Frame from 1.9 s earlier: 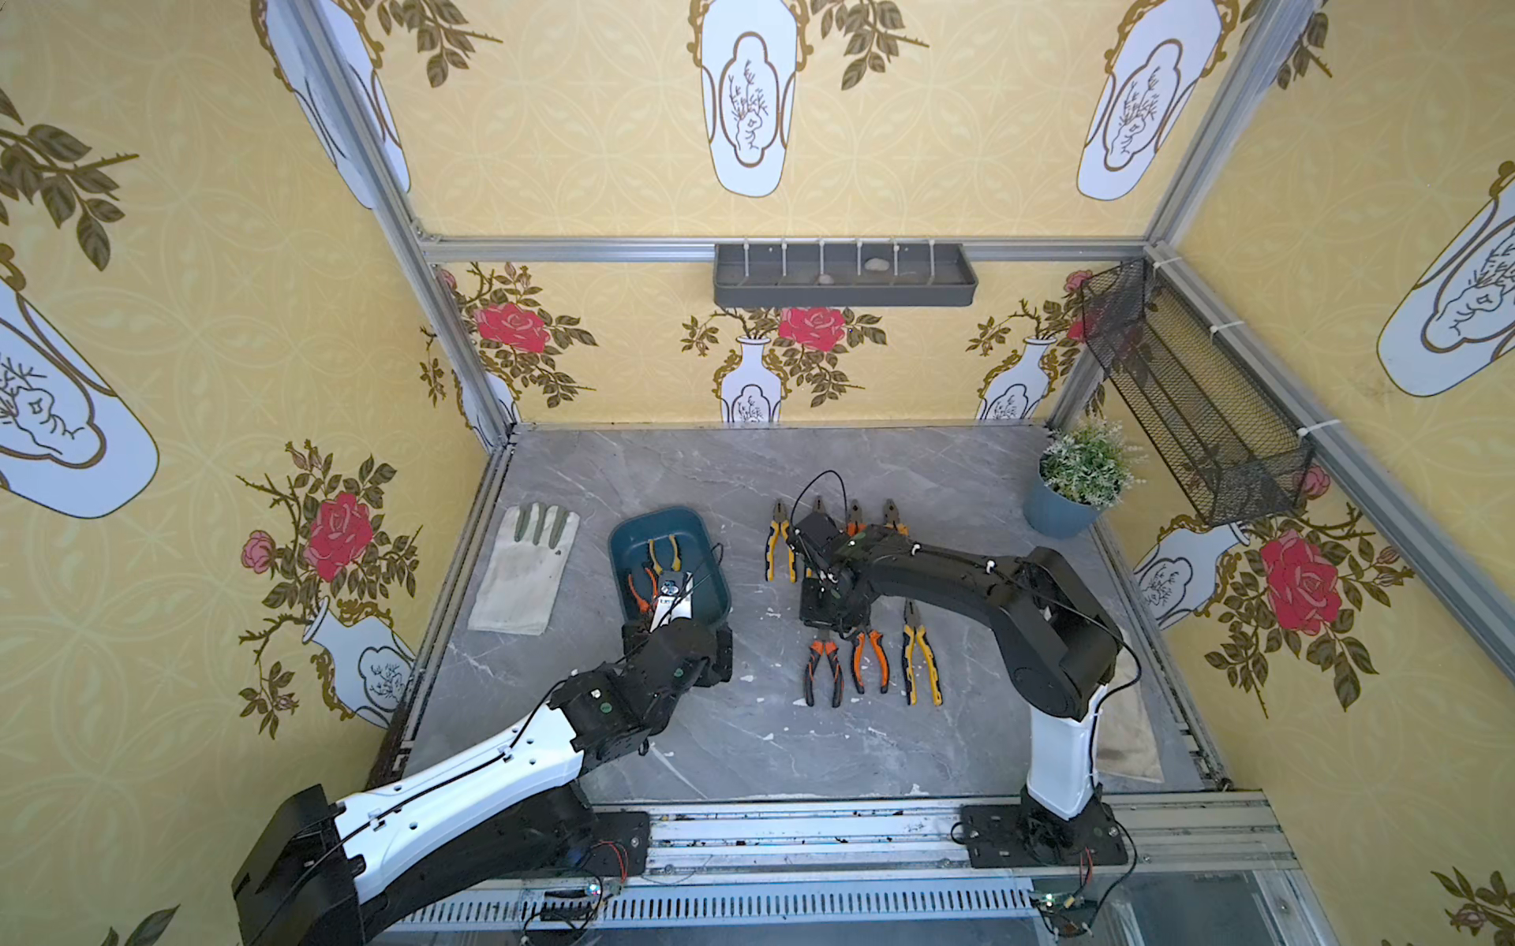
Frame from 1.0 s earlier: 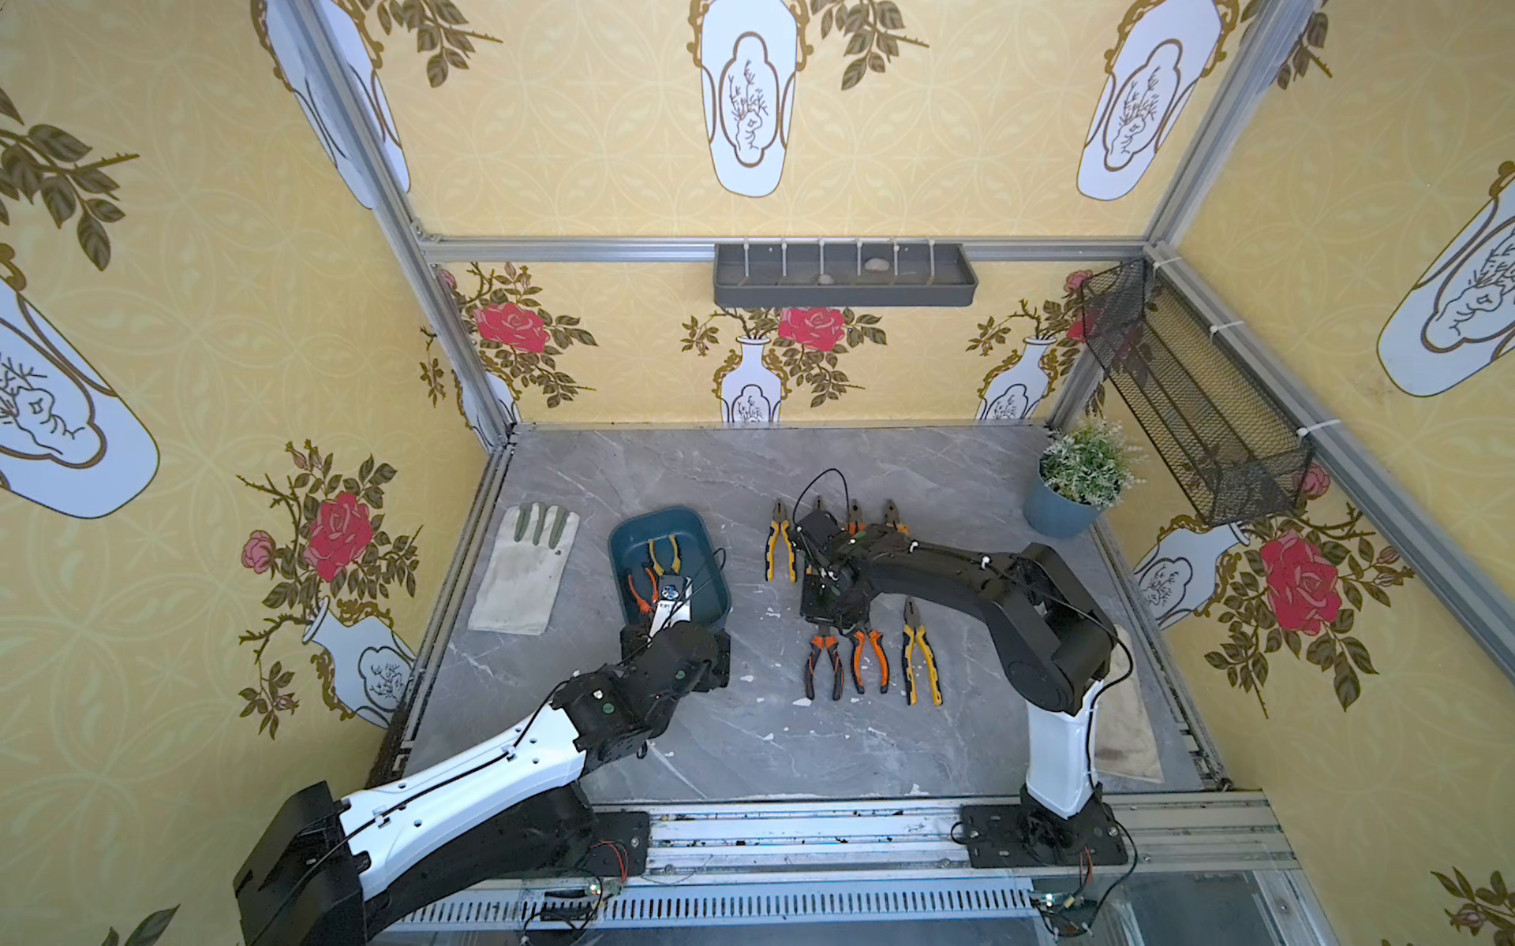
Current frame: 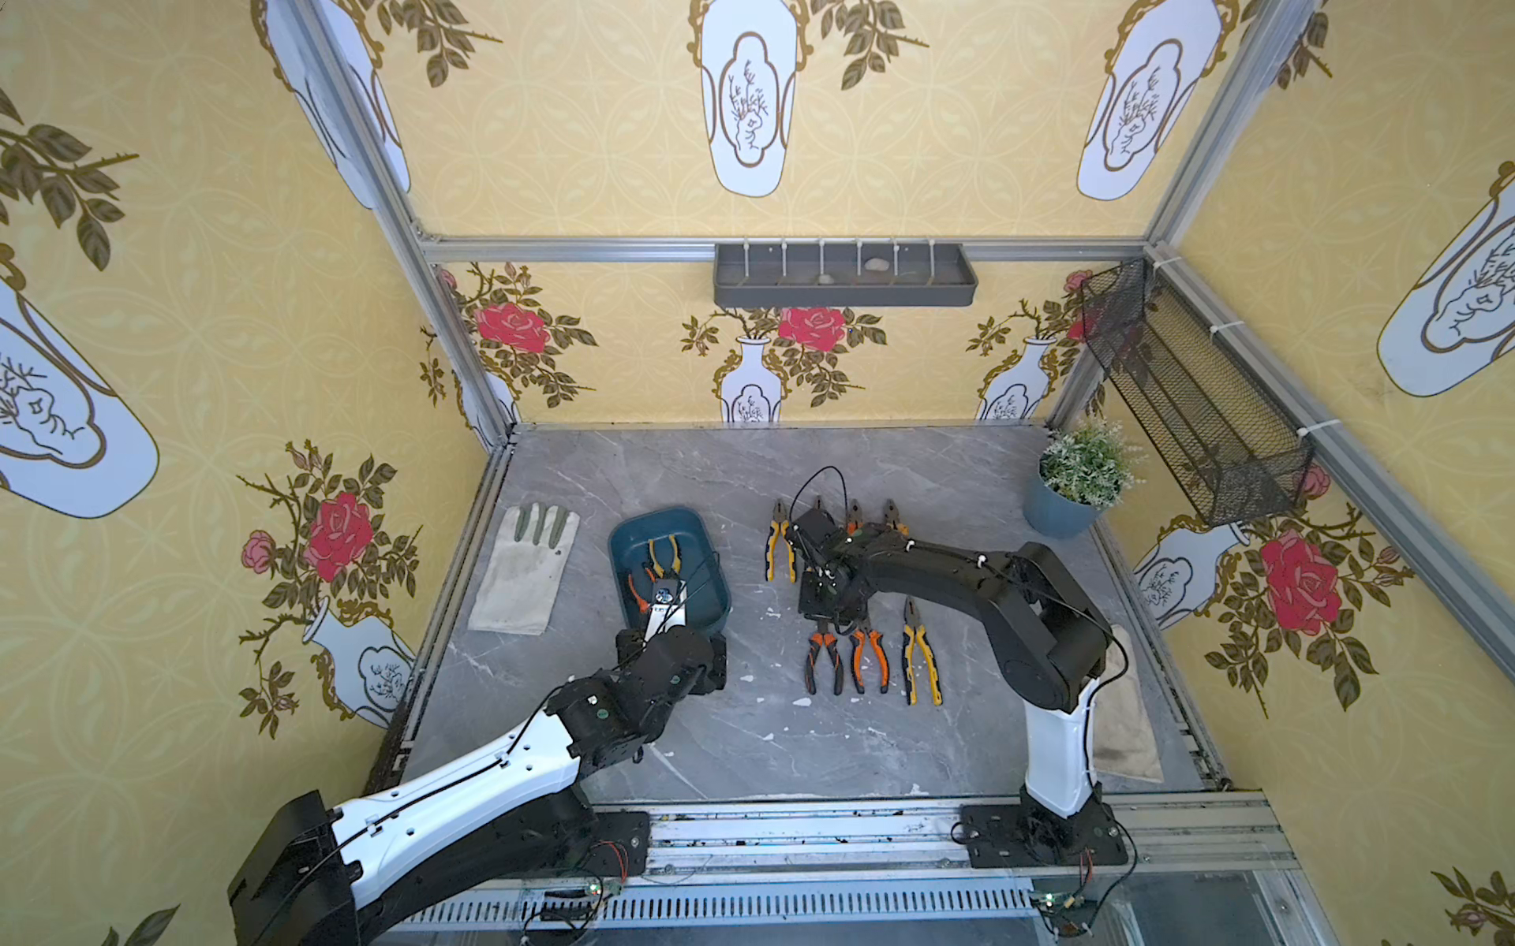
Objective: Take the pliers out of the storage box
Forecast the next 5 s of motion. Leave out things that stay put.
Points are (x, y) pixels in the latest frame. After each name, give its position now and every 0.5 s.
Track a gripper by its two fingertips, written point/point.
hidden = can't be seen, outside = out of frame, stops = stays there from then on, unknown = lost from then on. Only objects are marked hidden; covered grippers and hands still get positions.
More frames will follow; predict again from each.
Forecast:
robot's left gripper: (655, 630)/(718, 635) (654, 633)/(718, 637) (653, 634)/(717, 638) (624, 621)/(688, 612) (637, 578)/(674, 567) (655, 593)/(680, 586) (656, 598)/(666, 596) (655, 592)/(660, 591) (648, 583)/(654, 582) (653, 561)/(658, 558) (668, 553)/(672, 549)
robot's right gripper: (817, 614)/(828, 616) (818, 610)/(829, 612) (814, 608)/(831, 610) (831, 568)/(850, 570) (830, 636)/(847, 637) stops

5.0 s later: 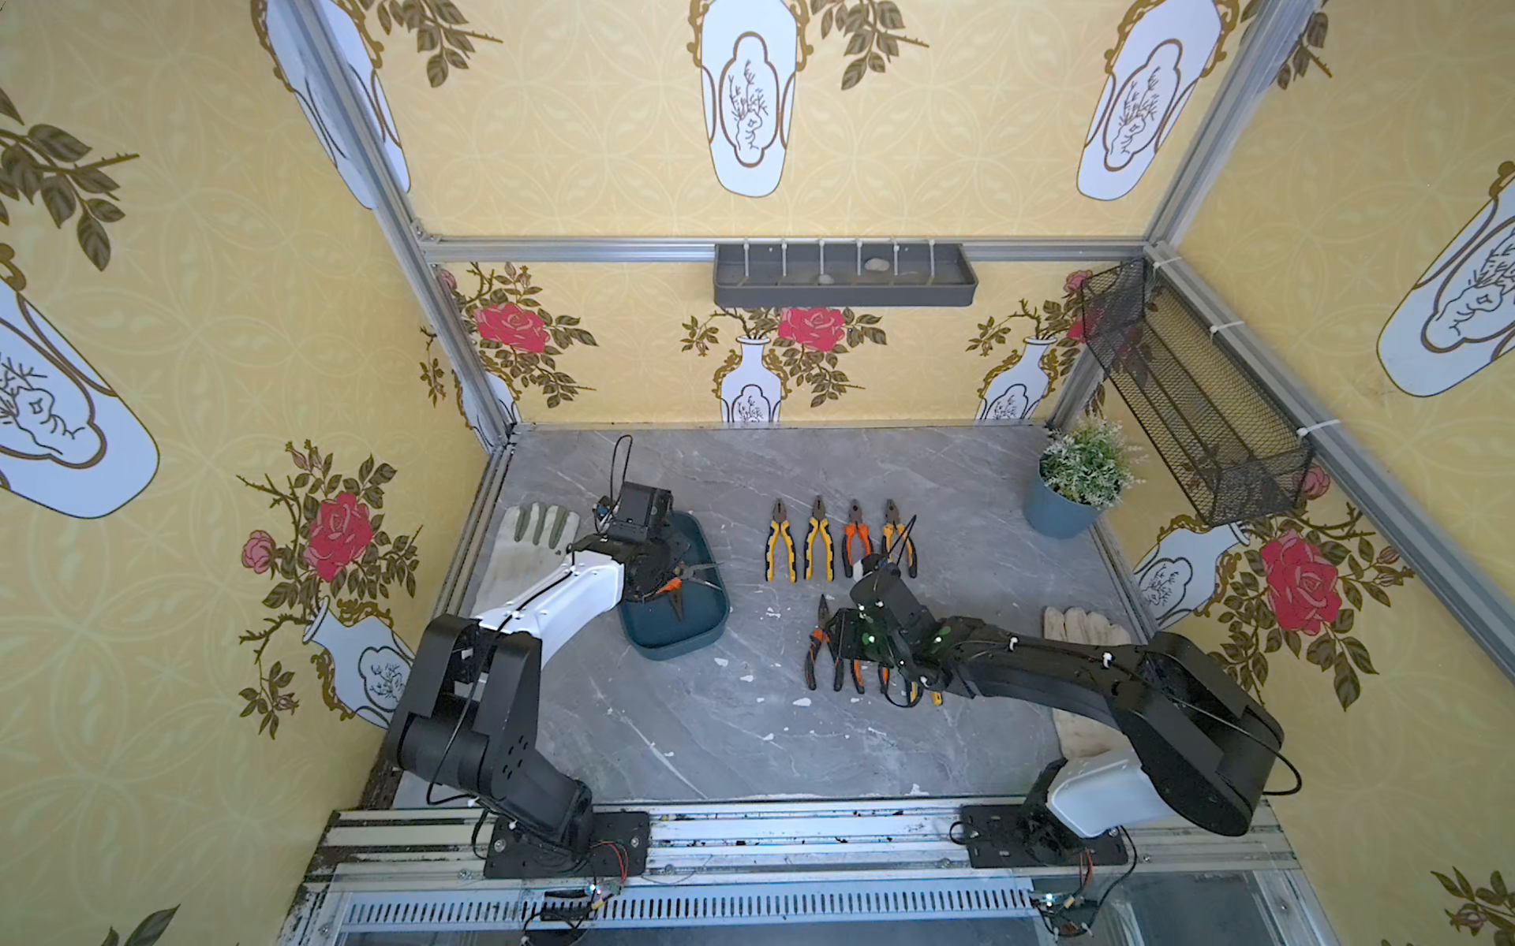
robot's left gripper: (668, 553)/(672, 549) (676, 561)/(683, 552) (672, 552)/(685, 540) (691, 534)/(712, 536) (729, 562)/(741, 574) (716, 581)/(721, 589) (699, 579)/(705, 588) (700, 579)/(703, 583) (704, 579)/(705, 580) (711, 586)/(713, 588) (702, 572)/(707, 579)

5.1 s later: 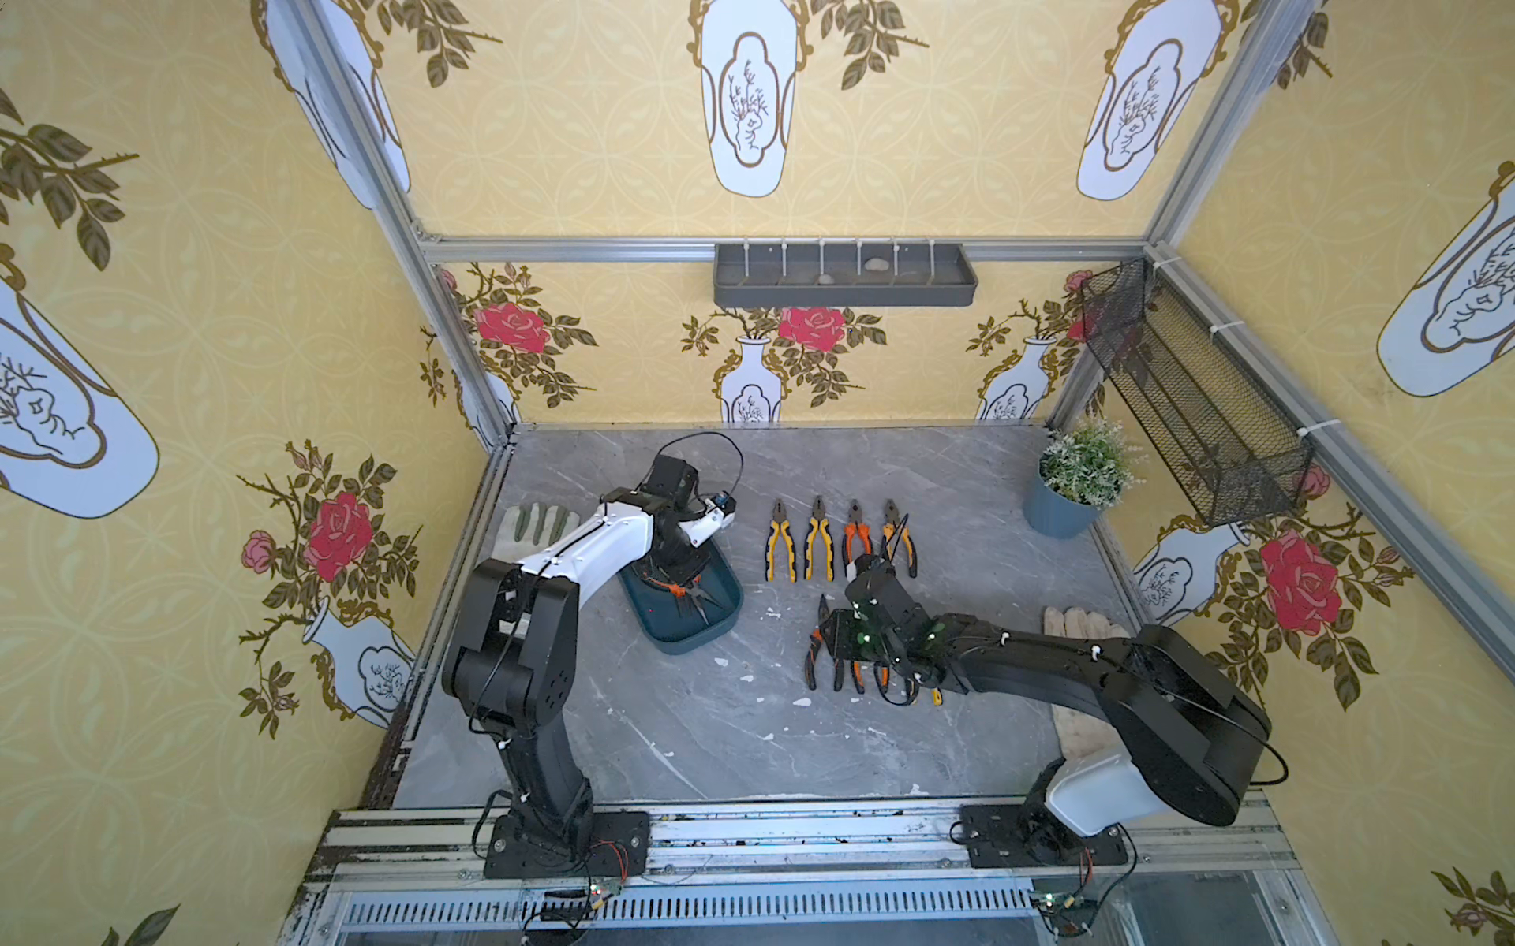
orange and black long-nose pliers: (677, 587) (684, 584) (686, 584) (687, 584) (687, 584) (684, 584) (684, 584) (683, 584) (682, 584) (707, 590) (754, 631)
robot's left gripper: (690, 562)/(696, 568) (648, 591)/(657, 599) (643, 582)/(651, 593) (651, 578)/(659, 590) (659, 556)/(674, 566) (653, 579)/(678, 575) (637, 573)/(659, 566) (646, 576)/(661, 570) (654, 572)/(658, 570) (672, 551)/(677, 549) (757, 609)/(762, 608)
robot's right gripper: (821, 630)/(839, 632) (820, 631)/(838, 632) (820, 630)/(839, 632) (820, 630)/(839, 632) (820, 630)/(839, 632) (820, 631)/(838, 633) (823, 633)/(841, 635) (823, 632)/(841, 634) (823, 633)/(842, 635) (812, 637)/(835, 638) (745, 683)/(777, 654)

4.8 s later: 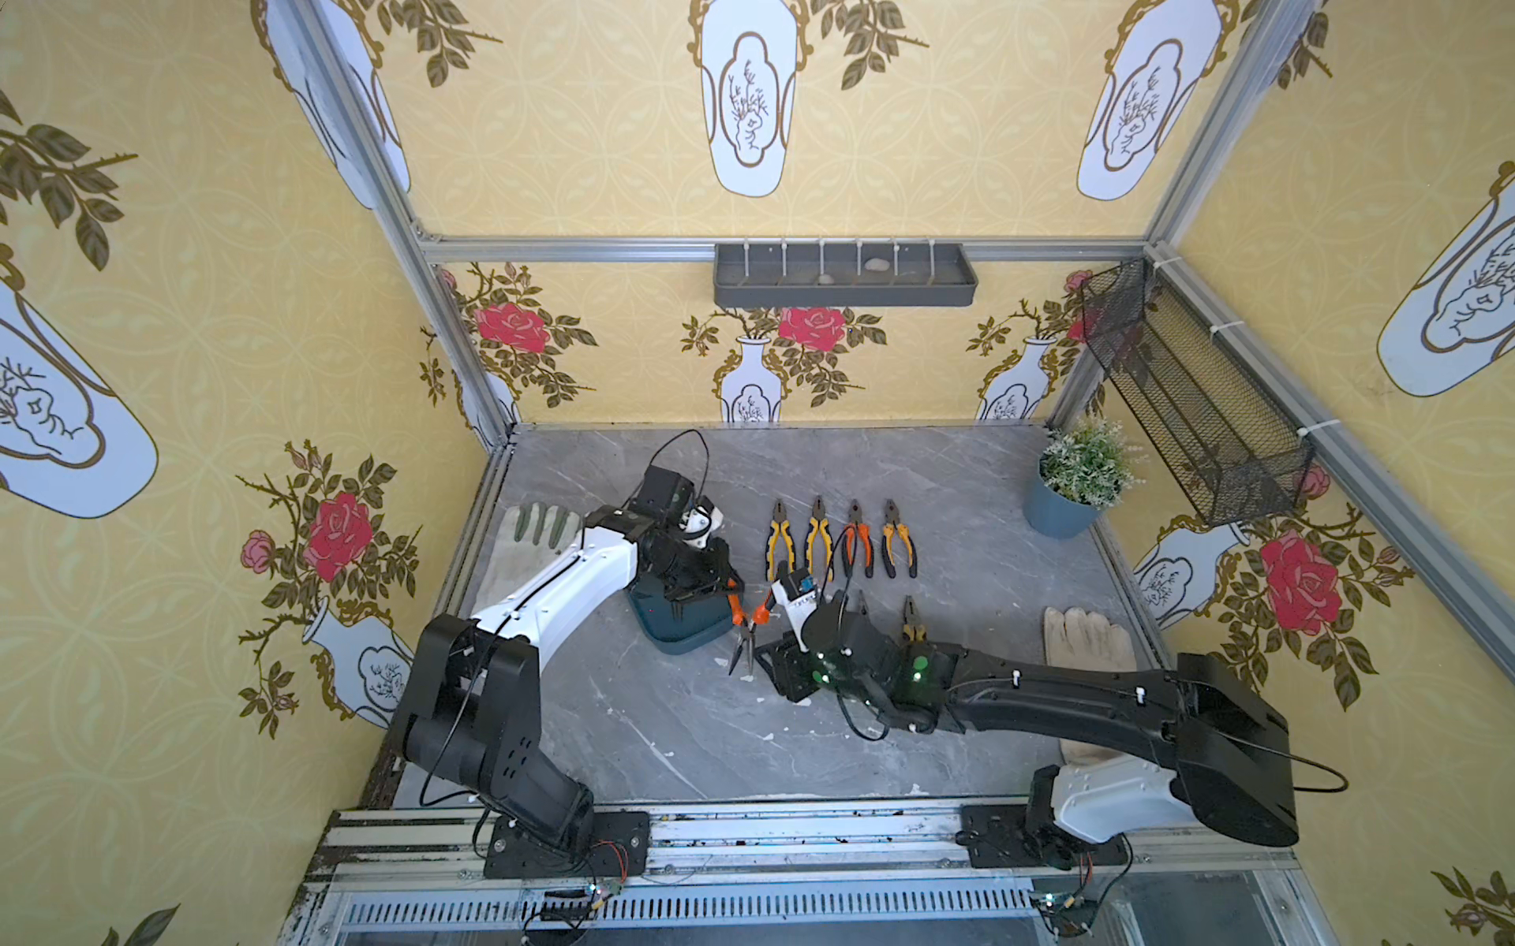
orange and black long-nose pliers: (748, 620) (762, 648) (762, 653) (753, 669) (731, 655) (731, 641) (735, 634) (750, 617) (765, 602) (776, 590) (786, 577)
robot's left gripper: (738, 589)/(742, 588) (765, 622)/(769, 621) (787, 623)/(789, 622) (774, 644)/(777, 644) (724, 611)/(729, 612) (718, 599)/(724, 599) (723, 593)/(728, 593) (715, 589)/(742, 588) (729, 606)/(771, 611) (774, 600)/(785, 603) (779, 609)/(789, 612)
robot's right gripper: (756, 652)/(783, 638) (751, 707)/(786, 670) (762, 750)/(797, 685) (802, 642)/(854, 600) (790, 612)/(823, 616) (749, 613)/(781, 617) (752, 607)/(771, 613) (758, 608)/(763, 611) (797, 558)/(801, 562) (783, 575)/(786, 579) (796, 550)/(800, 553)

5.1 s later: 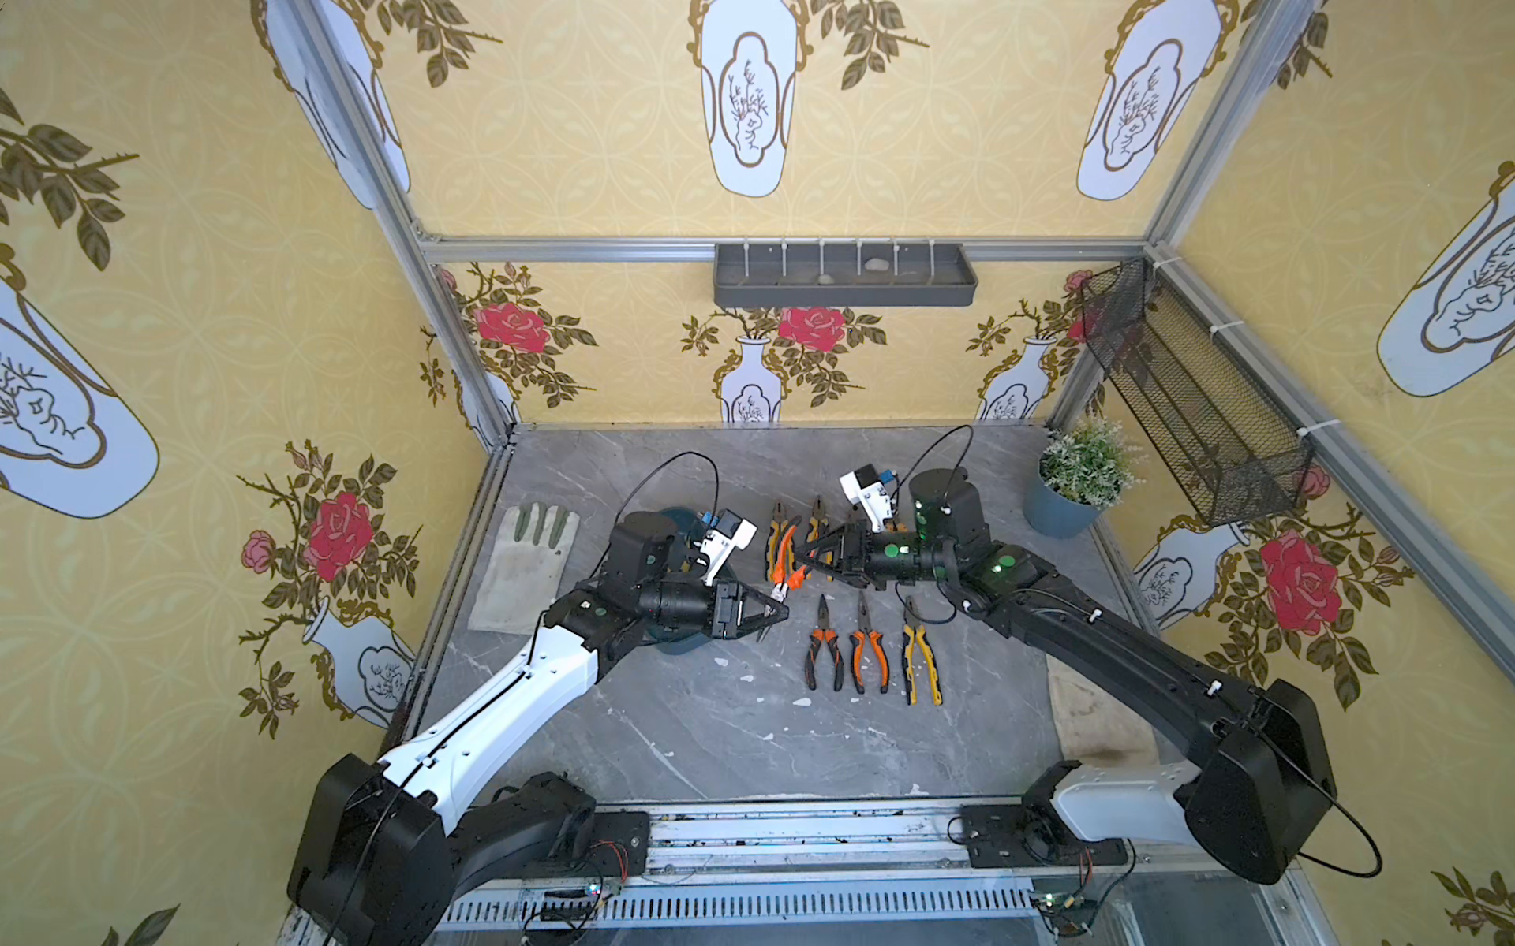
orange and black long-nose pliers: (788, 575) (788, 577) (790, 579) (789, 585) (785, 605) (785, 627) (784, 642) stops
robot's left gripper: (780, 611)/(788, 613) (786, 617)/(787, 618) (786, 625)/(788, 625) (780, 613)/(782, 613) (773, 640)/(775, 641) (756, 653)/(757, 656) (756, 671)/(757, 674) (756, 672)/(757, 675) (757, 671)/(759, 674) (757, 671)/(758, 674) (748, 649)/(758, 674)
robot's right gripper: (796, 554)/(800, 557) (792, 555)/(796, 557) (811, 546)/(833, 550) (822, 568)/(855, 564) (813, 590)/(842, 567) (836, 655)/(844, 608) (835, 654)/(827, 613) (815, 661)/(802, 614) (801, 650)/(784, 599) (804, 624)/(793, 596) (801, 637)/(790, 604)

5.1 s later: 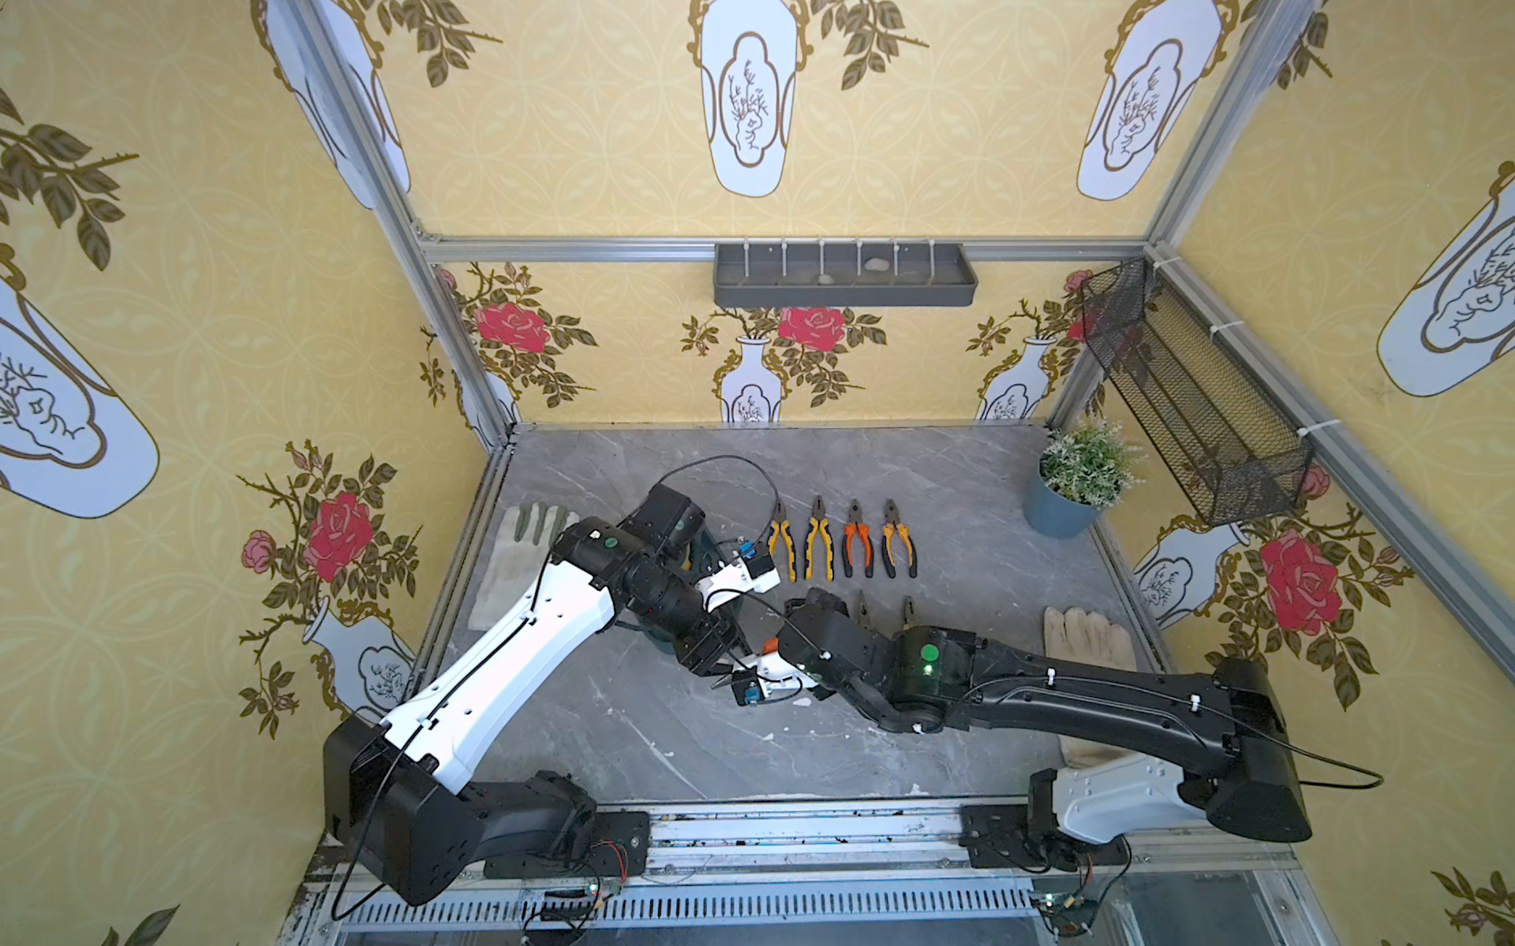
orange and black long-nose pliers: (781, 646) (793, 624) (793, 605) (783, 602) (755, 605) (722, 604) (714, 601) (711, 601) (708, 603) (708, 620) (710, 636)
robot's left gripper: (744, 643)/(757, 670) (694, 584)/(746, 616) (627, 574)/(691, 565) (649, 598)/(681, 558) (670, 593)/(686, 545) (685, 580)/(692, 556) (690, 567)/(690, 565) (695, 567)/(698, 559) (692, 572)/(693, 569) (696, 576)/(697, 573) (688, 593)/(690, 591)
robot's right gripper: (801, 637)/(790, 604) (817, 625)/(819, 589) (818, 626)/(832, 592) (770, 641)/(798, 622) (737, 647)/(765, 636) (704, 651)/(732, 641) (697, 643)/(724, 633) (691, 641)/(718, 630) (694, 642)/(721, 630) (713, 668)/(761, 634) (764, 623)/(815, 593)

